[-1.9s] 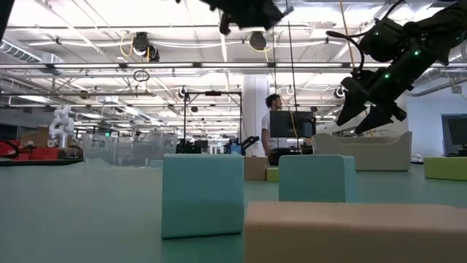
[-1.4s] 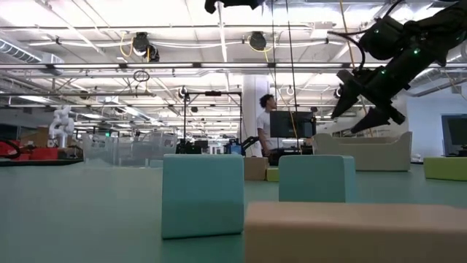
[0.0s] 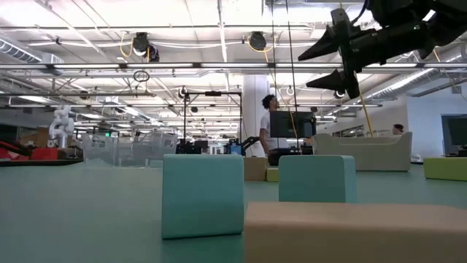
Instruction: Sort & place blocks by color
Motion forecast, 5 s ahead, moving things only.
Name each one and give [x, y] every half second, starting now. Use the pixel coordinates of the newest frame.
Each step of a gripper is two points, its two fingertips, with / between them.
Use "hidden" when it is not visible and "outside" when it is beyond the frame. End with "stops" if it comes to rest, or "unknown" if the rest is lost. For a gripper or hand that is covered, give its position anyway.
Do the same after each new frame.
flat tan block: hidden hidden hidden hidden hidden hidden hidden hidden hidden [248, 145] [251, 73]
robot's left gripper: outside outside outside [116, 27]/outside [189, 59]/[197, 45] [193, 56]/[203, 40] [192, 53]/[202, 36] [192, 59]/[203, 44] [192, 62]/[204, 49] [191, 62]/[204, 47] [185, 54]/[197, 37]
robot's right gripper: [299, 61]/[307, 85] [294, 70]/[304, 92] [290, 51]/[298, 72] [288, 48]/[297, 66] [286, 70]/[296, 86] [262, 119]/[273, 121] [254, 152]/[265, 153] [257, 174]/[266, 172] [261, 176]/[264, 175] [254, 147]/[257, 148] [250, 67]/[253, 73]

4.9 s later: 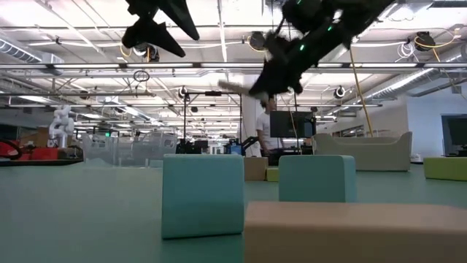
flat tan block: [244, 91] [280, 2] [294, 1] [379, 16] hidden hidden hidden hidden hidden hidden hidden
robot's left gripper: [186, 56]/[198, 40] [183, 48]/[196, 31] stops
robot's right gripper: [251, 91]/[255, 95] outside/[272, 1] outside/[286, 1] outside outside outside outside outside/[393, 13] [431, 82]/[405, 91] [452, 117]/[447, 121] [440, 147]/[455, 149]

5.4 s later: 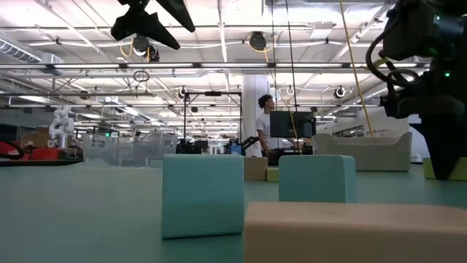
long lime green block: [448, 169] [428, 157] [322, 29] [302, 6] [337, 94] [354, 123] hidden hidden hidden hidden hidden
robot's left gripper: [180, 48]/[195, 32] [180, 49]/[194, 32] [183, 47]/[197, 31] [195, 41]/[209, 26] [195, 44]/[209, 29] [195, 44]/[209, 29] [212, 71]/[228, 59] [224, 127]/[245, 115] [235, 139]/[258, 126] [256, 119]/[282, 109] [245, 133]/[273, 125]
robot's right gripper: [452, 178]/[463, 178] [415, 161]/[417, 162] [292, 3]/[292, 6] outside [324, 102]/[325, 103] [348, 123]/[350, 124] [341, 124]/[354, 126] [335, 122]/[354, 129] [328, 115]/[347, 124] stops

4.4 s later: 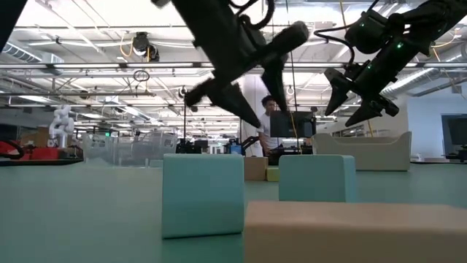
thick tan block: [255, 169] [257, 168] [259, 167] [262, 161] [269, 103] hidden hidden hidden hidden hidden hidden
robot's left gripper: [261, 125]/[286, 113] [244, 128]/[270, 120] [239, 159]/[277, 153] [259, 172]/[276, 167] [273, 112]/[288, 105] [273, 20]/[285, 9] outside outside outside [277, 1]/outside [267, 20]/[274, 16]
robot's right gripper: [328, 115]/[347, 124] [328, 115]/[347, 124] [328, 115]/[347, 124] [328, 115]/[347, 124] [328, 115]/[347, 124] [325, 111]/[344, 122] [314, 87]/[325, 111] [295, 11]/[293, 45] outside/[288, 15] outside/[280, 16] outside/[264, 32]

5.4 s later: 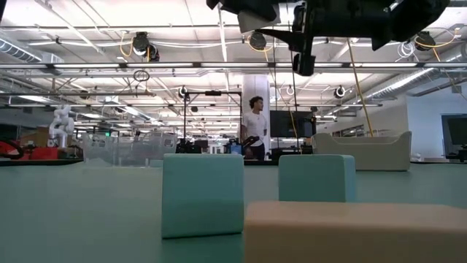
thick tan block: [258, 17] [269, 31] [286, 30] [329, 22] [371, 13] hidden hidden hidden hidden hidden hidden
robot's left gripper: [266, 21]/[273, 18] [259, 24]/[277, 12] [232, 43]/[254, 27] [217, 52]/[236, 41] [216, 50]/[233, 40] [208, 54]/[223, 47] [206, 55]/[221, 48] [206, 55]/[221, 48] [205, 55]/[220, 48] [205, 55]/[220, 48] [227, 46]/[244, 34]
robot's right gripper: [257, 5]/[256, 27] [260, 12]/[260, 28] [280, 3]/[279, 16] outside outside/[379, 13] outside outside outside outside [334, 1]/[326, 53] [309, 39]/[305, 69]

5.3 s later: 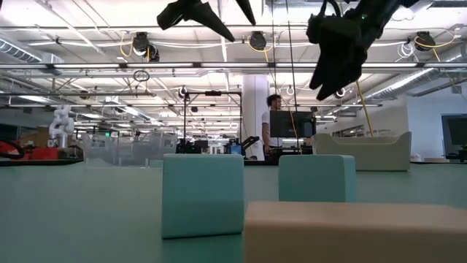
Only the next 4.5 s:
dark blue block: hidden hidden hidden hidden hidden hidden [264, 65] [274, 34] [278, 31] [282, 28]
robot's left gripper: [235, 41]/[254, 26] [239, 38]/[258, 21] [238, 40]/[255, 24] [197, 36]/[211, 21] [163, 30]/[175, 20] [162, 31]/[176, 21] [199, 38]/[214, 30] [250, 13]/outside [266, 31]/[283, 12] [274, 23]/[279, 17]
robot's right gripper: [313, 89]/[320, 100] [302, 88]/[314, 111] [291, 135]/[315, 149] [285, 169]/[313, 175] [305, 186]/[323, 186] [306, 167]/[313, 168] [257, 62]/[260, 68] [279, 40]/[278, 41] [280, 31]/[278, 32] [281, 31]/[277, 31]

